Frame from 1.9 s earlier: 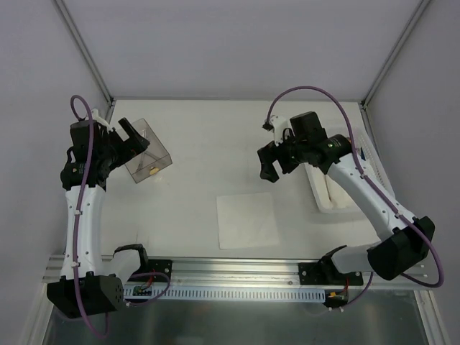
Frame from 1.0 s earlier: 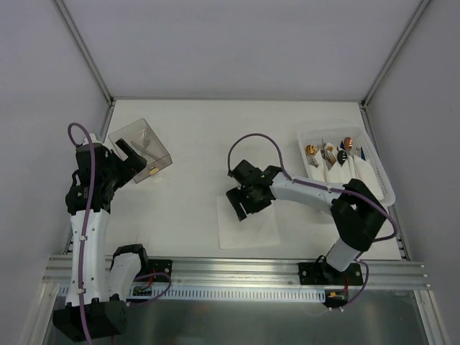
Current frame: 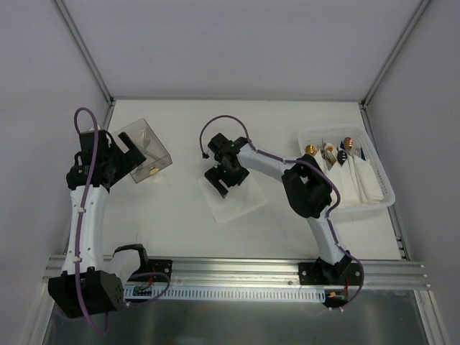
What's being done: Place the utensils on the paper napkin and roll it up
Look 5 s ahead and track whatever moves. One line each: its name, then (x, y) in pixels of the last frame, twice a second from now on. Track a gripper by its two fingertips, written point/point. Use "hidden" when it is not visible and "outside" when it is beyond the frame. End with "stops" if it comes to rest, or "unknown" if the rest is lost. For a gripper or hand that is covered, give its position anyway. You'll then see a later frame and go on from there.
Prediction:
white paper napkin: (233, 193) (234, 187) (234, 183) stops
robot's left gripper: (123, 174)/(145, 157) (124, 163)/(146, 147) (127, 147)/(147, 132) (126, 135)/(143, 129) (134, 146)/(142, 145) (142, 150)/(149, 149) (146, 153)/(149, 152) (149, 151)/(156, 150) (156, 153)/(164, 150) (153, 155)/(161, 149) (153, 158)/(157, 155)
robot's right gripper: (224, 197)/(238, 185) (225, 187)/(239, 174) (220, 182)/(231, 168) (224, 162)/(238, 147) (252, 163)/(269, 156) (257, 160)/(274, 155) (258, 162)/(275, 156) stops

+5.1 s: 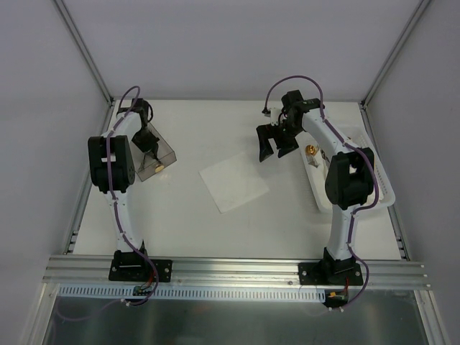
silver knife: (149, 152) (154, 148) (159, 131) (196, 131) (228, 150) (231, 164) (229, 172) (233, 171) (236, 170) (237, 173) (237, 175)
robot's left gripper: (154, 157)/(155, 156) (159, 151)/(160, 151) (159, 137)/(160, 136) (193, 128)/(194, 128) (229, 166)/(230, 166) (229, 172)/(230, 173) (226, 181)/(228, 181) (229, 179)/(230, 180) (233, 177)/(234, 178) (234, 181)/(236, 181) (236, 183)/(237, 183)
robot's right gripper: (261, 160)/(278, 157) (260, 160)/(277, 157) (260, 160)/(277, 157) (262, 169)/(278, 168) (276, 156)/(293, 155) (277, 158)/(295, 158) (277, 159)/(295, 159) stops

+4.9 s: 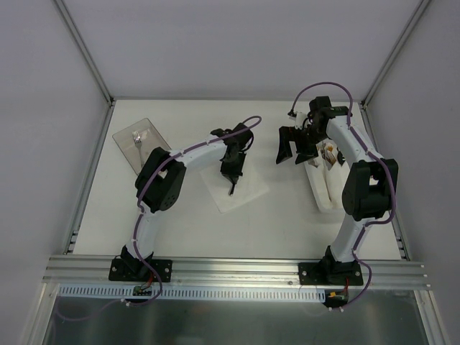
robot's left gripper: (235, 182)/(236, 182) (237, 183)/(238, 183) (237, 186)/(238, 186) (236, 186)/(243, 187) (229, 162)/(234, 162) (216, 167)/(217, 167) (216, 177)/(217, 177) (215, 180)/(217, 179) (212, 167)/(218, 165) (149, 123)/(157, 117) (140, 150)/(148, 145)
robot's right gripper: (277, 162)/(296, 163) (278, 162)/(296, 162) (278, 162)/(296, 162) (279, 162)/(297, 162) (271, 165)/(284, 165) (251, 178)/(258, 177) (251, 184)/(257, 183) (250, 183)/(257, 182) (241, 161)/(249, 160) (254, 151)/(268, 151) (260, 153)/(277, 154)

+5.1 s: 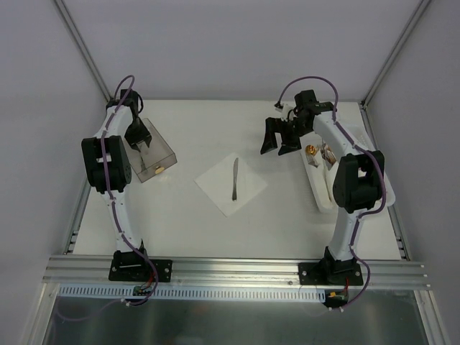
silver fork: (140, 151) (140, 151) (141, 150) (154, 150) (205, 162) (228, 170) (227, 173) stops
robot's left gripper: (140, 150)/(147, 146) (138, 151)/(144, 149) (141, 152)/(142, 152) (148, 133)/(149, 132) (222, 153)/(223, 153) (230, 168)/(231, 168) (229, 171)/(229, 171) (229, 174)/(229, 174) (229, 175)/(230, 175) (227, 175)/(234, 175) (225, 148)/(237, 152)

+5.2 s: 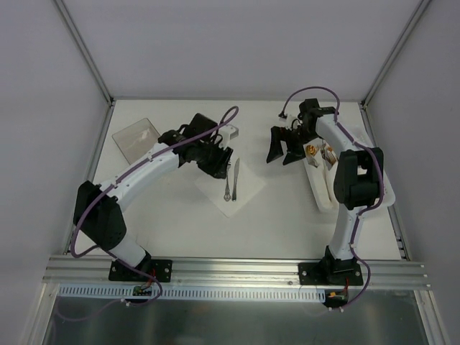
robot's left gripper: (219, 171)/(226, 176) (208, 182)/(212, 183) (206, 178)/(211, 178) (204, 179)/(209, 179) (201, 183)/(207, 182) (200, 183)/(207, 182) (201, 184)/(208, 183) (198, 161)/(208, 161) (199, 169)/(206, 167) (202, 166)/(208, 162) (203, 168)/(209, 163)
robot's right gripper: (268, 162)/(283, 164) (259, 173)/(259, 173) (241, 178)/(242, 178) (240, 180)/(241, 180) (238, 182)/(242, 181) (235, 181)/(242, 181) (232, 181)/(242, 181) (230, 170)/(248, 167) (252, 202)/(262, 187) (243, 209)/(245, 198) (235, 222)/(234, 209)

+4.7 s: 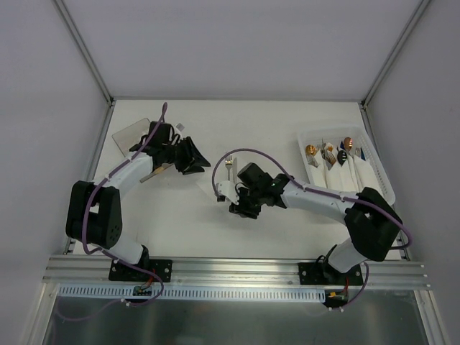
robot's left gripper: (204, 168)/(210, 164) (201, 169)/(206, 163) (197, 172)/(203, 166) (197, 174)/(203, 168) (194, 177)/(202, 169) (193, 181)/(199, 176) (209, 191)/(211, 189) (222, 197)/(223, 196) (224, 201)/(225, 200) stops
robot's right gripper: (241, 216)/(242, 207) (233, 221)/(232, 207) (228, 216)/(227, 210) (227, 216)/(227, 216) (230, 209)/(230, 209) (228, 200)/(228, 200) (231, 198)/(231, 198) (229, 198)/(229, 198) (230, 197)/(230, 197) (229, 198)/(229, 197) (233, 189)/(237, 183)

